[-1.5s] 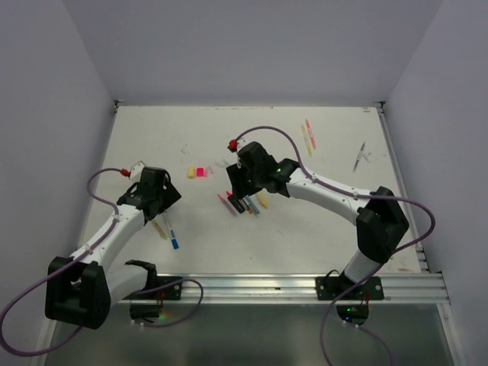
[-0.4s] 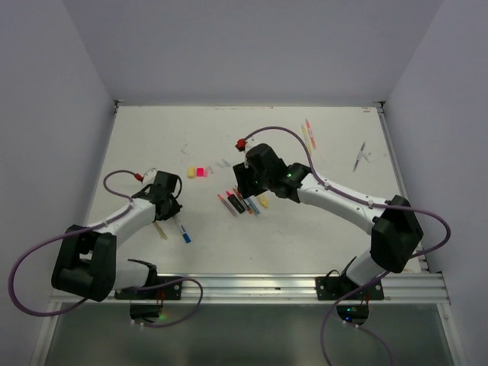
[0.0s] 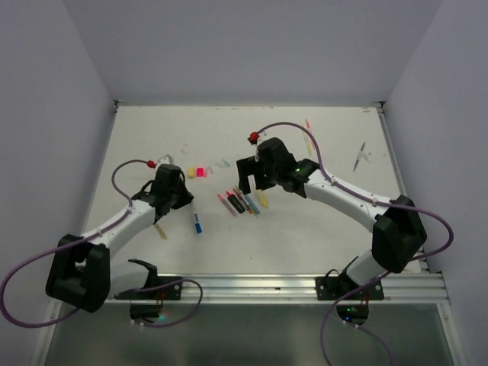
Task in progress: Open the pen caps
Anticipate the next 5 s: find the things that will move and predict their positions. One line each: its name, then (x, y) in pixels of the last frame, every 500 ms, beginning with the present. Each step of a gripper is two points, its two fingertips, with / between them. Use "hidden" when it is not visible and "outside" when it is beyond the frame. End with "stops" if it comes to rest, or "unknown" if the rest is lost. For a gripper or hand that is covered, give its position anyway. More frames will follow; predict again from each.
white marker with blue end: (194, 212) (207, 201) (221, 190) (233, 180) (240, 174) (246, 168) (244, 160) (240, 159) (239, 159) (235, 159) (229, 159)
blue marker cap: (198, 228) (209, 218) (220, 209) (230, 200) (238, 194) (244, 188) (241, 181) (238, 180) hidden hidden hidden
robot's left gripper: (191, 197)/(191, 197) (225, 167)/(225, 167) (233, 167)/(233, 167) (234, 165)/(234, 165) (238, 161)/(238, 161) (220, 157)/(235, 157) (228, 187)/(240, 189) (236, 183)/(246, 185) (244, 180)/(245, 180) (244, 183)/(244, 183) (239, 186)/(239, 186)
robot's right gripper: (240, 187)/(263, 179) (227, 192)/(236, 188) (225, 189)/(231, 186) (227, 188)/(234, 185) (231, 186)/(232, 186) (242, 175)/(244, 174) (236, 168)/(238, 168) (231, 169)/(233, 169) (231, 170)/(232, 170) (228, 171)/(229, 170) (223, 173)/(223, 172)

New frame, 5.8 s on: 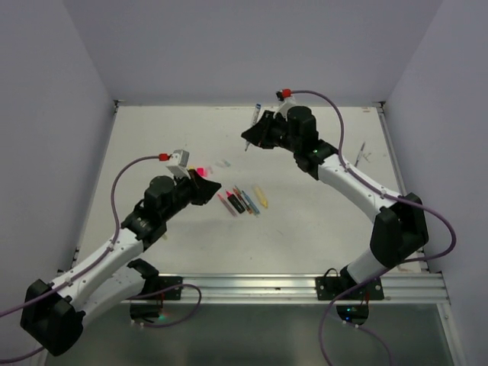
white marker with blue end: (252, 127) (266, 170) (270, 183) (273, 190) (272, 191) (270, 193) stops
dark yellow pen: (157, 226) (157, 226) (157, 226) (157, 226) (157, 226) (157, 226) (157, 226) (157, 226) (157, 226) (159, 225) (176, 210)
robot's left gripper: (218, 183)/(219, 183) (187, 173)/(188, 172) (179, 166)/(181, 166) (181, 169)/(182, 168) (179, 168)/(186, 165) (178, 169)/(188, 164) (169, 161)/(182, 154) (145, 187)/(163, 171) (147, 222)/(162, 207) (153, 224)/(159, 218) (172, 204)/(172, 204)
robot's right gripper: (244, 134)/(246, 134) (264, 177)/(267, 177) (273, 190)/(276, 189) (273, 195)/(276, 194) (271, 198)/(277, 196) (267, 198)/(277, 194) (263, 185)/(275, 181) (227, 192)/(239, 186) (227, 197)/(238, 191) stops

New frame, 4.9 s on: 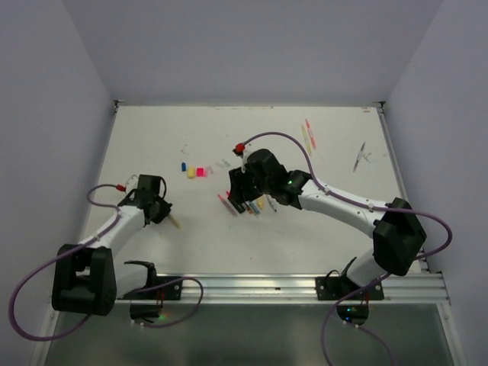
dark yellow pen: (169, 217) (201, 184) (212, 175) (211, 175) (212, 173) (214, 172) (216, 176) (216, 180) (218, 182) (224, 183) (256, 179)
clear pen cap: hidden (195, 172) (206, 163) (204, 163) (205, 162) (207, 161) (210, 162) hidden hidden (205, 158) hidden
robot's left gripper: (167, 212)/(167, 212) (203, 177)/(203, 177) (212, 172)/(212, 172) (211, 172)/(211, 172) (211, 171)/(211, 171) (213, 170)/(213, 170) (216, 173)/(216, 173) (208, 172)/(215, 168) (214, 167)/(214, 167) (201, 149)/(202, 149) (180, 160)/(181, 159)
robot's right gripper: (230, 195)/(242, 190) (212, 197)/(221, 191) (208, 193)/(216, 189) (215, 189)/(223, 184) (213, 189)/(233, 180) (216, 188)/(224, 185) (217, 187)/(218, 187) (216, 193)/(217, 193) (218, 194)/(219, 193) (222, 197)/(223, 196) (263, 177)/(265, 177)

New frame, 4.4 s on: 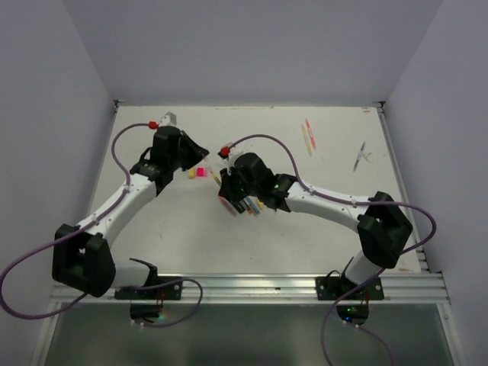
dark yellow pen: (220, 183) (252, 179) (274, 179) (274, 185) (276, 192) stops
clear pen cap: (205, 158) hidden hidden hidden hidden (183, 173) stops
slim yellow highlighter: (307, 140) (307, 140) (307, 140) (307, 140) (307, 140) (307, 140) (307, 140) (307, 140) (307, 140) (289, 142) (287, 139)
clear highlighter cap: (303, 127) (303, 127) (303, 127) (303, 127) (303, 127) (303, 127) hidden hidden hidden (288, 129) (285, 126)
slim pink highlighter: (310, 133) (310, 133) (310, 133) (310, 133) (310, 133) (310, 133) hidden hidden hidden hidden (358, 159)
robot's left gripper: (206, 153)/(206, 152) (182, 155)/(182, 155) (177, 176)/(178, 176) (178, 172)/(182, 170) (174, 173)/(187, 168) (175, 169)/(190, 162) (187, 147)/(202, 141) (194, 147)/(209, 143) (195, 149)/(211, 145) (201, 154)/(215, 150) (205, 155)/(219, 152)
robot's right gripper: (220, 192)/(222, 191) (255, 181)/(257, 180) (275, 186)/(277, 186) (275, 192)/(277, 192) (275, 196)/(279, 195) (274, 197)/(280, 195) (291, 145)/(299, 145) (307, 145)/(315, 145) (307, 150)/(308, 150) (287, 154)/(287, 154) (289, 151)/(289, 151)

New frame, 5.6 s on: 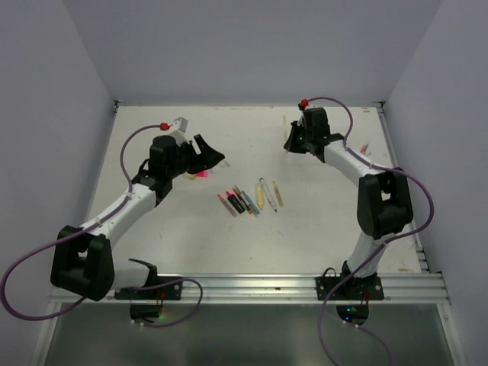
slim yellow highlighter: (285, 133) (257, 161) (245, 168) (239, 171) (235, 173) (233, 174) (232, 175) hidden hidden (251, 174) (281, 178)
clear highlighter cap: (284, 119) (253, 148) (239, 156) (234, 158) (230, 159) hidden hidden hidden hidden (197, 140) hidden
robot's left gripper: (209, 160)/(223, 156) (221, 155)/(234, 151) (223, 156)/(236, 152) (227, 158)/(236, 154) (235, 154)/(235, 154) (233, 158)/(234, 158) (232, 157)/(232, 157) (227, 155)/(227, 155) (216, 151)/(216, 151) (190, 138)/(190, 138) (171, 172)/(171, 172)
robot's right gripper: (286, 147)/(287, 147) (265, 173)/(265, 173) (252, 180)/(252, 180) (245, 182)/(245, 181) (242, 186)/(242, 186) (234, 180)/(240, 177) (228, 181)/(229, 181) (231, 177)/(232, 177) (227, 181)/(229, 181) (239, 183)/(240, 182) (281, 185)/(282, 185)

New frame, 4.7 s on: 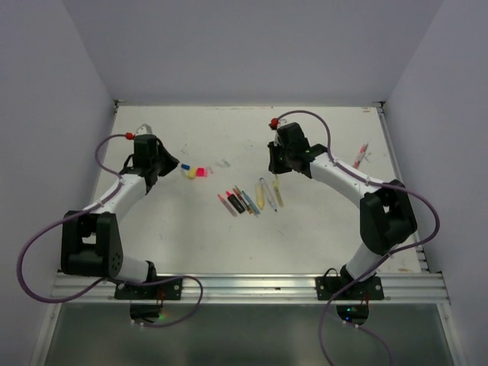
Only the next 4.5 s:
slim yellow highlighter: (275, 169) (285, 185) (289, 191) (284, 192) stops
robot's left gripper: (177, 161)/(177, 161) (171, 179)/(171, 178) (174, 179)/(178, 176) (169, 180)/(183, 170) (194, 169)/(211, 161) (198, 174)/(213, 167) (201, 177)/(216, 171) stops
robot's right gripper: (270, 169)/(272, 169) (285, 185)/(287, 184) (283, 189)/(290, 188) (282, 178)/(295, 177) (341, 135)/(356, 140) (355, 150)/(366, 155) (361, 160)/(369, 164) (359, 163)/(367, 167) (361, 164)/(365, 166) (364, 170)/(366, 171)

